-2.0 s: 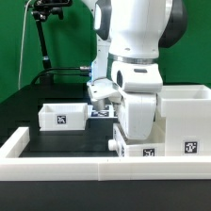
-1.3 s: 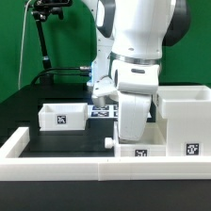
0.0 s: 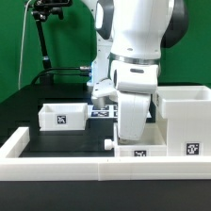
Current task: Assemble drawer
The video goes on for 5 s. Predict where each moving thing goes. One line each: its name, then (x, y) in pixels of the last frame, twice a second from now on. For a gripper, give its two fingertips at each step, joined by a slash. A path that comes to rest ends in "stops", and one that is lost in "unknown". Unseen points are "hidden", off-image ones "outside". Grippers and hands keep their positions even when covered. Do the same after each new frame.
white drawer with knob: (138, 146) (137, 145) (138, 145) (140, 145) (142, 145) (143, 145) (144, 143) (143, 145) stops
gripper: (124, 141)/(124, 140) (124, 143)/(124, 142) (126, 143)/(126, 142) (125, 143)/(125, 142) (129, 142)/(129, 141) (129, 142)/(128, 141) (131, 139)/(131, 138) (130, 139)/(128, 129) (119, 121)/(117, 110) (117, 122)/(115, 112) (106, 132)/(105, 120)

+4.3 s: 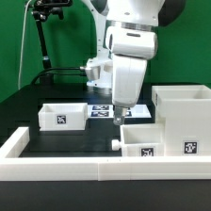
white drawer with knob: (143, 145) (143, 145) (143, 145) (143, 145) (144, 145) (145, 145) (147, 145) (156, 144) (162, 144) (177, 144) (177, 144)
gripper: (118, 122)/(117, 111) (115, 129)/(112, 117) (89, 135)/(89, 122) (105, 138)/(105, 125) (116, 140)/(116, 126) (108, 140)/(107, 126) (105, 144)/(105, 129) (121, 144)/(120, 129) (124, 144)/(124, 129) (140, 143)/(137, 128) (133, 142)/(131, 127)

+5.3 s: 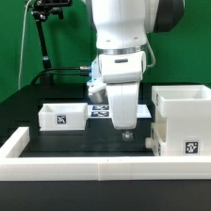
gripper: (128, 138)/(128, 124) (126, 129)/(127, 116) (125, 130)/(127, 116) (102, 112)/(113, 105) (92, 107)/(105, 100) (83, 104)/(105, 100) (80, 103)/(109, 99) (76, 105)/(104, 103) (70, 107)/(98, 105) (74, 108)/(101, 106) (77, 115)/(104, 113)

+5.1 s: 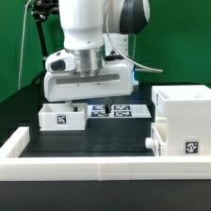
white drawer with knob: (63, 117) (63, 117) (63, 117) (63, 117) (66, 117) (67, 116) (74, 112) (86, 105) (92, 106) (98, 106) (100, 106)
gripper: (76, 115)/(103, 113) (76, 115)/(103, 113) (77, 117)/(103, 116) (75, 117)/(100, 116) (86, 117)/(89, 116) (87, 116)/(88, 116) (99, 108)/(101, 108) (102, 104)/(103, 103) (100, 102)/(101, 101) (97, 102)/(98, 102) (89, 104)/(89, 104)

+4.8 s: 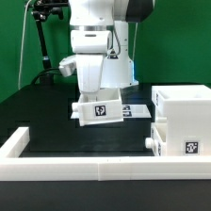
white drawer with knob: (100, 106) (100, 106) (105, 112) (112, 117) (121, 119) (132, 120) (135, 123) (135, 124) (137, 124) (139, 127) (138, 126)
gripper: (92, 104)/(92, 104) (89, 104)/(89, 104) (93, 110)/(93, 109) (106, 117)/(106, 116) (107, 117)/(107, 116) (120, 118)/(119, 117) (123, 120)/(123, 119) (122, 120)/(121, 119) (123, 120)/(123, 119) (124, 122)/(124, 121) (125, 121)/(125, 121)

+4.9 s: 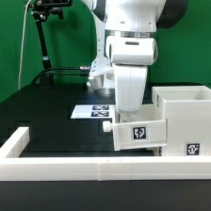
white drawer with knob: (138, 127) (140, 125) (142, 125) (144, 124) (146, 124) (146, 124) (146, 124) (146, 124) (146, 124) (148, 124) (154, 123)
gripper: (124, 122)/(124, 121) (125, 120)/(125, 119) (125, 120)/(125, 119) (129, 120)/(129, 119) (132, 120)/(129, 114) (123, 101)/(119, 91) (91, 98)/(87, 88) (83, 114)/(78, 101) (88, 124)/(85, 107) (108, 125)/(105, 107) (108, 126)/(105, 108)

